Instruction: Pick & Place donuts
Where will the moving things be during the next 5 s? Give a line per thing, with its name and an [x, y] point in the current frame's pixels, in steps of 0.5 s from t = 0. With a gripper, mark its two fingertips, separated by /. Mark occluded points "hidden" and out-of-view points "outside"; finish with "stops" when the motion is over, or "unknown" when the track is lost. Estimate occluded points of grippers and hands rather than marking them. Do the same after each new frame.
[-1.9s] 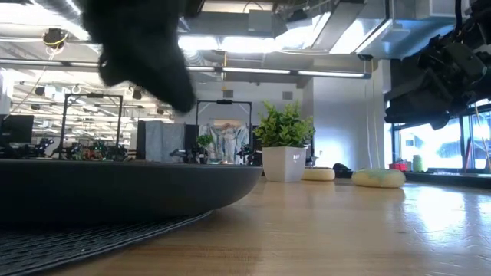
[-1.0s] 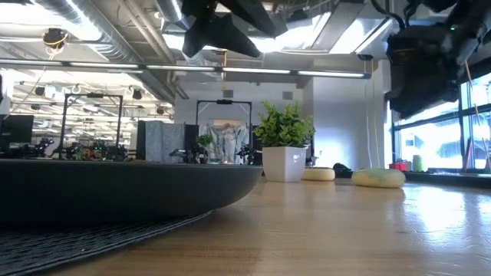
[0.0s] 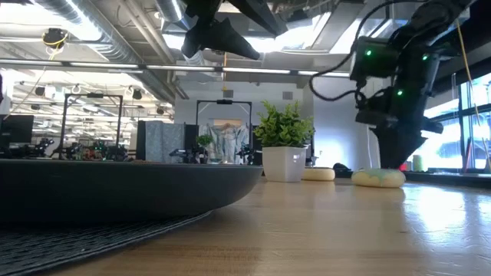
blue-iced donut: [378, 178] [375, 178] [374, 178] [373, 178] [356, 166] [276, 113] [221, 132] hidden hidden hidden hidden
robot's left gripper: [260, 57]/[279, 34] [260, 57]/[278, 34] [260, 57]/[277, 36] [260, 58]/[277, 36] [260, 58]/[277, 33] [190, 25]/outside [137, 13]/outside [138, 10]/outside [145, 11]/outside [164, 56]/[183, 40] [187, 134]/[211, 129]
robot's right gripper: [382, 169]/[391, 169] [372, 169]/[380, 170] [364, 167]/[382, 169] [366, 179]/[379, 178] [358, 167]/[361, 168] [274, 83]/[276, 87] [211, 134]/[214, 136] [208, 173]/[213, 175] [212, 166]/[225, 172] [281, 97]/[289, 107] [339, 71]/[346, 86]

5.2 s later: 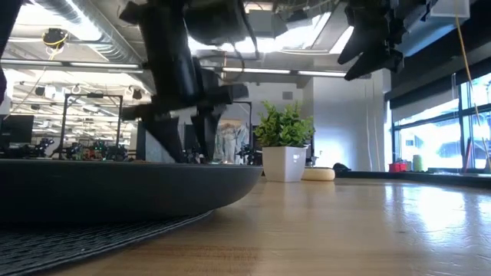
blue-iced donut: hidden hidden [202, 169] [121, 82] [36, 104] [2, 130] [3, 139] [2, 146] [2, 153] [2, 157] [2, 163]
robot's left gripper: [183, 163]/[209, 161] [185, 181]/[201, 180] [191, 171]/[197, 170] [131, 81]/[134, 79] outside outside outside outside outside outside outside
robot's right gripper: [338, 65]/[345, 80] [338, 67]/[345, 81] [338, 67]/[345, 81] [339, 68]/[345, 81] [330, 63]/[337, 75] [328, 61]/[335, 73] stops

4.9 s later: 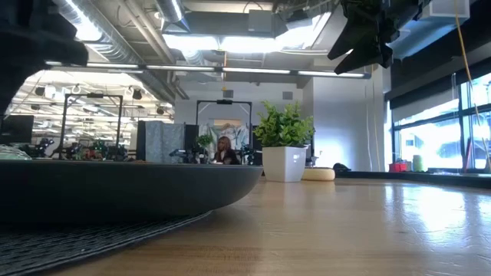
pink-iced donut: hidden hidden hidden hidden hidden hidden hidden hidden hidden [331, 56] [253, 96]
robot's left gripper: outside outside/[3, 132] outside outside/[1, 146] [79, 89]/[100, 85] [196, 45]/[210, 31] [209, 55]/[222, 44] [209, 55]/[222, 44] [209, 54]/[221, 42] [200, 45]/[210, 31] outside
robot's right gripper: [328, 59]/[335, 73] [328, 60]/[334, 73] [328, 60]/[334, 73] [328, 60]/[334, 73] [351, 53]/[352, 74] outside outside outside outside [383, 71]/[382, 72] [260, 109]/[261, 110]

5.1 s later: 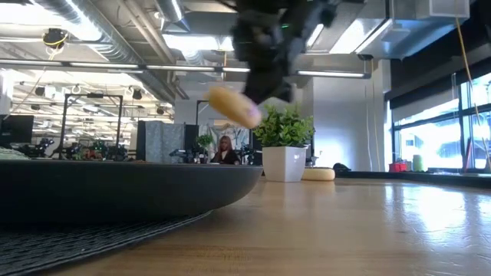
pink-iced donut: [234, 107] [211, 157] [209, 165] hidden hidden hidden hidden [191, 154] [156, 98] hidden hidden
robot's left gripper: outside outside outside outside [208, 62]/[221, 52] [202, 140]/[225, 134] [186, 173]/[206, 172] [195, 162]/[199, 161] [99, 71]/[101, 71] outside outside
robot's right gripper: [242, 109]/[242, 110] [219, 159]/[220, 159] [217, 159]/[224, 162] [266, 105]/[271, 111] [351, 75]/[353, 87] [348, 66]/[351, 81] [346, 65]/[349, 81] [346, 66]/[349, 81] [343, 65]/[344, 79] [329, 57]/[331, 70] [327, 54]/[329, 68]

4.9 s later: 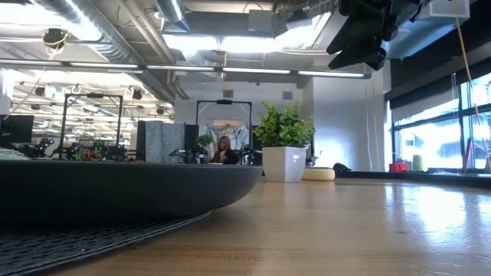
robot's left gripper: outside outside outside outside outside outside outside outside outside outside [154, 20]/[170, 4]
robot's right gripper: [327, 54]/[329, 68] [325, 51]/[327, 65] [324, 50]/[326, 64] [324, 50]/[326, 64] [324, 50]/[326, 64] [322, 48]/[324, 61] [321, 48]/[323, 62] [321, 48]/[323, 62] [326, 59]/[331, 73] [317, 93]/[326, 99] [318, 146]/[329, 150]

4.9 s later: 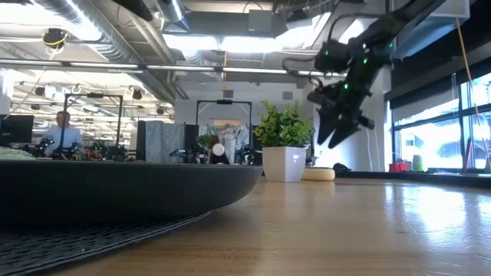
chocolate-iced donut: [317, 174] [317, 174] [322, 169] [338, 124] [354, 80] [332, 135] [325, 169] [326, 180] [328, 182] stops
robot's left gripper: [154, 19]/[170, 4] [154, 20]/[170, 5] [154, 20]/[170, 5] [155, 19]/[170, 5] [168, 29]/[185, 17] [188, 18]/[204, 3] [190, 17]/[206, 1] [190, 20]/[207, 4] [249, 53]/[269, 36] [285, 153]/[310, 142] [293, 177]/[317, 167]
robot's right gripper: [318, 142]/[328, 145] [320, 162]/[327, 163] [329, 170]/[331, 170] [355, 134]/[355, 134] [359, 79]/[359, 79] [332, 120]/[332, 120] [325, 169]/[325, 169] [328, 172]/[328, 171] [351, 73]/[349, 87] [378, 66]/[377, 79] [380, 69]/[378, 81]

